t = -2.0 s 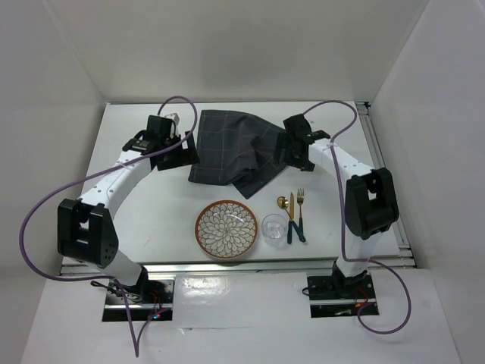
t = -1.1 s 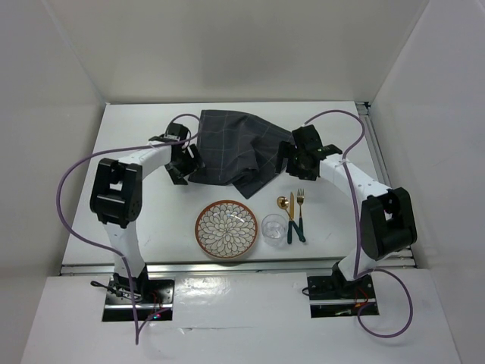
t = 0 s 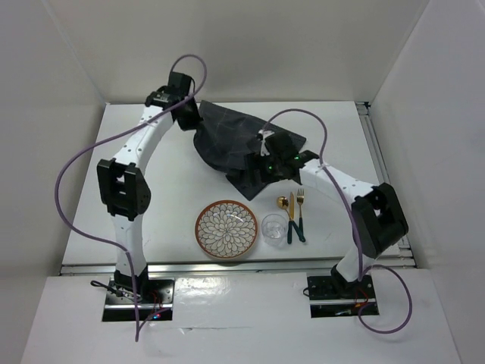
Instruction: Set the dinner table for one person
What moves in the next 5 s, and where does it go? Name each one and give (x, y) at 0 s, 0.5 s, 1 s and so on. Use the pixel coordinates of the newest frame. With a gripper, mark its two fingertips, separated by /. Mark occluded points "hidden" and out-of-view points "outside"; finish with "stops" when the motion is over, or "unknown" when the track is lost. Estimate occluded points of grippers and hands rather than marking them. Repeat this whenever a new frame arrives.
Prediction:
dark checked cloth placemat: (242, 146) (238, 145) (234, 146) (231, 142) (224, 129) (224, 123) (231, 132) (238, 117) (232, 146) (239, 154) (239, 154)
robot's left gripper: (200, 127)/(200, 127) (189, 105)/(189, 105) (186, 108)/(186, 108) (183, 108)/(183, 108) (177, 96)/(177, 96) (164, 90)/(164, 90) (172, 91)/(172, 91) (178, 89)/(178, 89) (168, 165)/(184, 153) (188, 155)/(188, 155) (188, 173)/(188, 173)
robot's right gripper: (247, 183)/(268, 178) (232, 191)/(251, 182) (238, 192)/(254, 184) (250, 184)/(250, 184) (275, 134)/(275, 134) (286, 107)/(286, 107) (292, 97)/(292, 97) (291, 81)/(292, 81) (272, 175)/(294, 169) (280, 155)/(280, 155) (283, 176)/(283, 176)

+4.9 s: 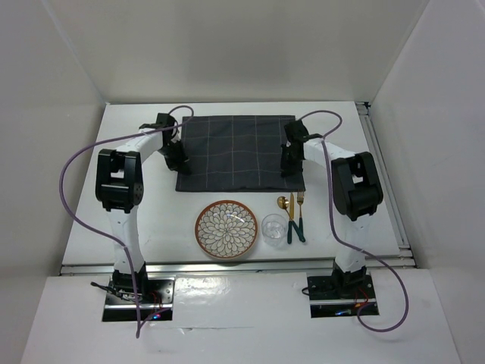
flower-patterned plate with brown rim: (226, 229) (226, 229) (226, 229) (226, 229) (228, 227) (226, 204) (237, 152) stops
clear drinking glass: (274, 229) (274, 229) (274, 229) (274, 229) (274, 229) (274, 229) (274, 229) (274, 229) (274, 229) (275, 223) (276, 191)
robot's left gripper: (188, 173)/(188, 173) (184, 175)/(184, 175) (168, 169)/(183, 163) (186, 233)/(203, 226) (204, 232)/(204, 232) (199, 202)/(199, 202) (216, 153)/(216, 153) (219, 160)/(219, 160) (210, 157)/(224, 148) (203, 139)/(218, 132) (198, 145)/(213, 139)
robot's right gripper: (283, 175)/(283, 175) (281, 180)/(281, 180) (276, 157)/(295, 161) (280, 157)/(303, 162) (283, 158)/(306, 163) (285, 160)/(308, 165) (287, 162)/(311, 168) (290, 168)/(314, 173) (281, 210)/(303, 216) (282, 228)/(290, 230) (286, 187)/(287, 188)

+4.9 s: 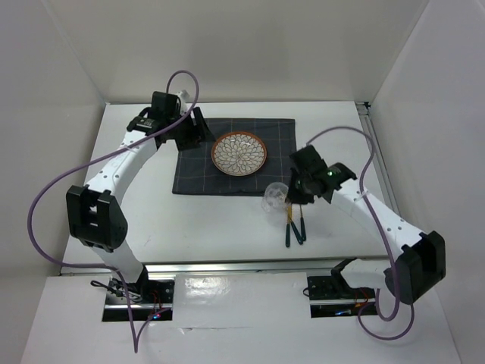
clear drinking glass: (276, 198) (277, 142) (280, 127) stops
gold spoon with green handle: (290, 218) (290, 218) (290, 218) (290, 218) (290, 218) (290, 218) (291, 218) (293, 217) (293, 213) (289, 192) (283, 163)
robot's left gripper: (199, 145)/(214, 139) (189, 151)/(205, 145) (187, 168)/(204, 162) (187, 169)/(204, 163) (188, 171)/(204, 165) (194, 174)/(211, 169) stops
robot's right gripper: (287, 202)/(288, 202) (285, 125)/(287, 125) (291, 130)/(292, 130) (278, 125)/(297, 131) (298, 166)/(311, 170) (285, 220)/(295, 223) (289, 229)/(299, 232) (291, 227)/(293, 228) (289, 226)/(292, 226) (285, 191)/(288, 191) (282, 173)/(284, 173)

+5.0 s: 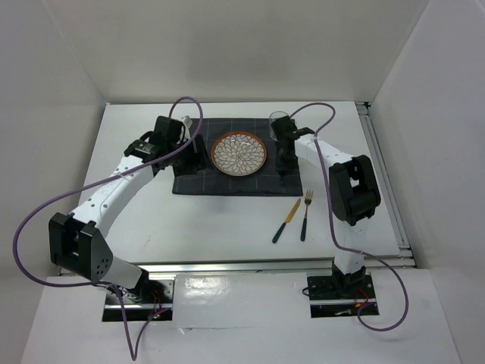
gold knife with green handle: (286, 220) (286, 220) (286, 220) (286, 218) (286, 204) (288, 166) (289, 161) stops
gold fork with green handle: (305, 215) (305, 215) (305, 215) (305, 215) (305, 215) (305, 215) (305, 215) (305, 215) (304, 216) (261, 185) (202, 153)
robot's left gripper: (196, 172)/(213, 168) (195, 173)/(212, 169) (200, 175)/(217, 173) (202, 176)/(219, 174) (202, 176)/(219, 173) (201, 174)/(218, 172) (201, 174)/(218, 172) (201, 175)/(219, 173) (201, 175)/(219, 173) (200, 156)/(218, 153) (167, 156)/(186, 147)
robot's right gripper: (281, 173)/(284, 173) (275, 171)/(286, 171) (280, 198)/(297, 203) (274, 230)/(284, 234) (279, 215)/(282, 216) (285, 169)/(288, 168) (283, 171)/(295, 170) (299, 205)/(312, 211) (295, 226)/(303, 231) (271, 204)/(273, 204) (201, 162)/(204, 162)

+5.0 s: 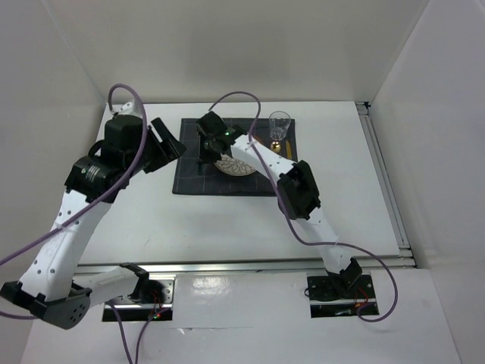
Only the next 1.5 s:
robot's right gripper: (199, 162)/(202, 162) (193, 164)/(198, 165) (186, 153)/(204, 155) (269, 168)/(295, 174)

